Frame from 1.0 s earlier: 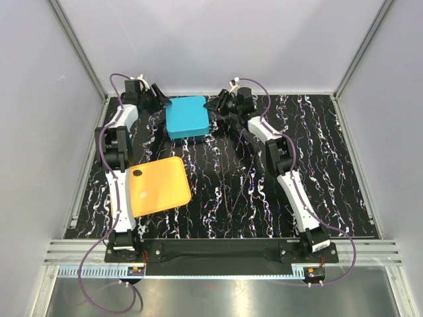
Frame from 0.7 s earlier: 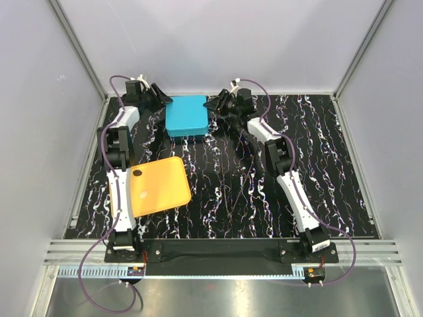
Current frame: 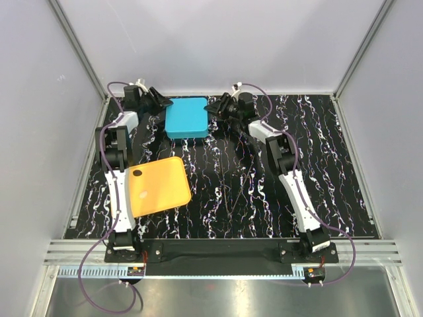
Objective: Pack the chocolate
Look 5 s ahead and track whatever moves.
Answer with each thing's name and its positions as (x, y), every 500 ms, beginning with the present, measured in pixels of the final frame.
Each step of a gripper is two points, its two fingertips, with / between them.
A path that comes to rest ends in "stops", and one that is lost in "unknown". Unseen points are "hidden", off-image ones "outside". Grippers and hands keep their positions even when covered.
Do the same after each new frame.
robot's left gripper: (167, 107)/(172, 103) (167, 116)/(173, 110) (167, 108)/(175, 101) (152, 106)/(163, 99) (163, 134)/(166, 132) (177, 139)/(178, 139) (180, 136)/(180, 136) (181, 135)/(181, 135) (176, 124)/(178, 123) (165, 114)/(166, 113) (170, 113)/(171, 113)
robot's right gripper: (204, 110)/(207, 112) (205, 118)/(208, 121) (202, 107)/(207, 110) (210, 99)/(215, 102) (208, 101)/(213, 105) (211, 98)/(214, 100) (210, 102)/(213, 105) (208, 106)/(210, 108) (210, 109)/(212, 111) (216, 98)/(216, 98) (193, 101)/(193, 101)

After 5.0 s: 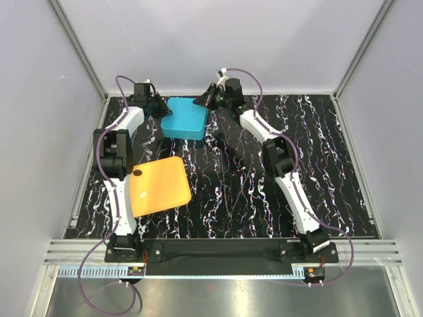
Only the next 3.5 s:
teal lidded box: (184, 118) (184, 118) (184, 118) (180, 118) (164, 118) (151, 119) stops
robot's left gripper: (170, 113)/(171, 113) (170, 113)/(171, 112) (194, 105)/(208, 108) (190, 112)/(206, 117) (165, 112)/(179, 112) (160, 114)/(179, 112) (162, 97)/(184, 96) (162, 124)/(181, 126)
robot's right gripper: (194, 103)/(194, 103) (205, 108)/(205, 108) (226, 100)/(236, 106) (233, 108)/(246, 114) (234, 105)/(247, 111) (234, 102)/(251, 108) (253, 97)/(273, 103) (269, 114)/(290, 120)

